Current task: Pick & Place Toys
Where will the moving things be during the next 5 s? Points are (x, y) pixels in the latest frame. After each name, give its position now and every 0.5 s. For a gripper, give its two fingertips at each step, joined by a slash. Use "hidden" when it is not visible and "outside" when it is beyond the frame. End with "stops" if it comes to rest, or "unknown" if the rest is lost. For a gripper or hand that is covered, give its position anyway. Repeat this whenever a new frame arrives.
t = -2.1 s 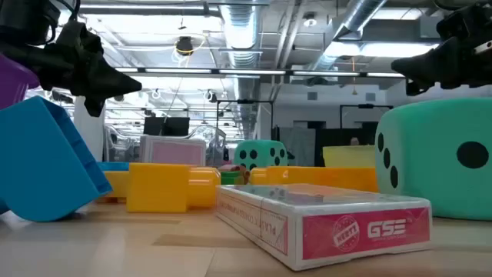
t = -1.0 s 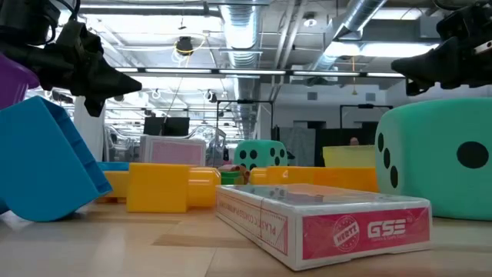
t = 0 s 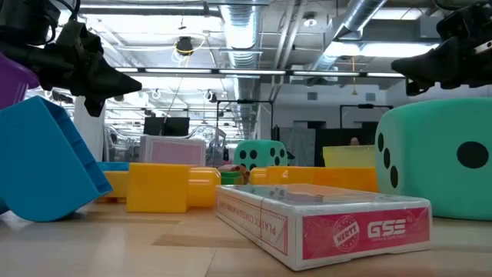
robot's left gripper: (142, 89)/(142, 89) (144, 78)/(144, 77) (143, 41)/(143, 40) (133, 18)/(133, 17) (129, 10)/(129, 9) outside outside outside outside outside outside
robot's right gripper: (391, 69)/(391, 69) (391, 69)/(391, 69) (391, 69)/(391, 69) (399, 4)/(399, 4) outside outside outside outside outside outside outside

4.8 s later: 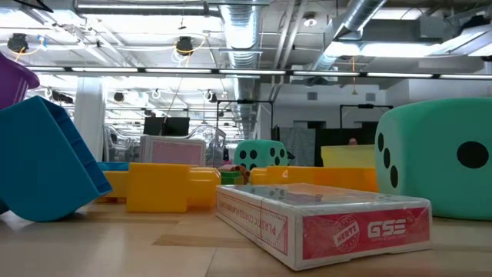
robot's right gripper: outside outside outside outside/(448, 6) (390, 38)/outside (384, 85)/outside (387, 99)/outside (389, 109)/outside (381, 108)/outside stops

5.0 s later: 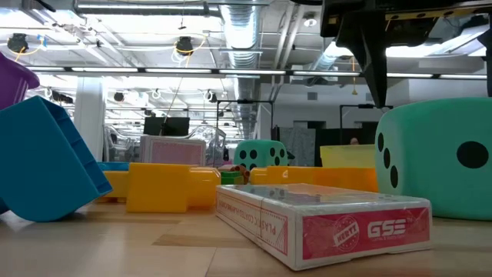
large green foam die: (449, 158) (449, 158) (449, 158) (450, 158) (440, 158) (428, 113) (367, 42) (288, 0) hidden hidden hidden
robot's right gripper: (383, 109)/outside (383, 110)/outside (387, 127)/outside (386, 145)/outside (374, 148)/(481, 157) (385, 128)/(475, 138) outside/(377, 27) outside outside outside outside

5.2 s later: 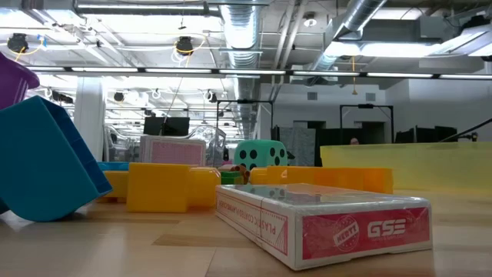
large green foam die: hidden hidden hidden hidden hidden hidden (204, 10) (192, 28) (189, 78) (161, 124) (149, 140)
robot's left gripper: outside outside outside outside outside outside (200, 14)/(212, 3) (189, 35)/(206, 18) (181, 85)/(204, 74) (155, 123)/(181, 123) (135, 138)/(164, 140)
robot's right gripper: outside outside outside outside outside outside outside outside outside outside/(359, 3) outside/(358, 5)

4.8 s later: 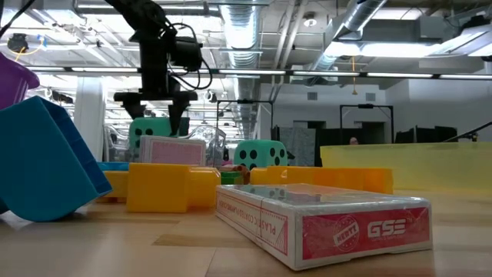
large green foam die: (152, 137) (144, 145) (144, 142) (144, 139) (145, 135) (145, 136) (143, 136) (139, 137) (139, 137) (141, 135) (150, 134)
robot's left gripper: (143, 135)/(171, 135) (136, 142)/(165, 143) (136, 142)/(167, 143) (135, 129)/(166, 130) (134, 132)/(165, 132) (135, 133)/(166, 133) (132, 133)/(163, 133) (128, 134)/(160, 134) (127, 135)/(160, 134) (131, 137)/(164, 132) (140, 137)/(171, 129)

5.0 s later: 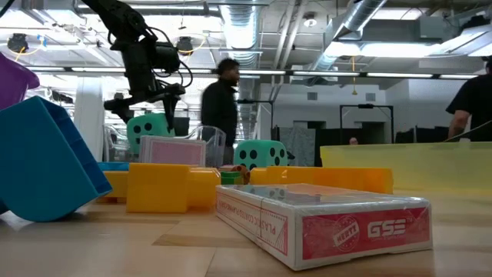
large green foam die: (150, 134) (174, 129) (176, 129) (171, 127) (166, 129) (162, 133) (161, 132) (164, 128) (168, 129) (166, 133) (162, 131)
robot's left gripper: (140, 137)/(171, 129) (164, 131)/(191, 120) (171, 127)/(192, 120) (150, 135)/(181, 121) (155, 139)/(185, 124) (155, 143)/(185, 128) (152, 140)/(182, 126) (155, 134)/(184, 120) (152, 137)/(182, 123) (159, 139)/(188, 124) (150, 132)/(178, 124)

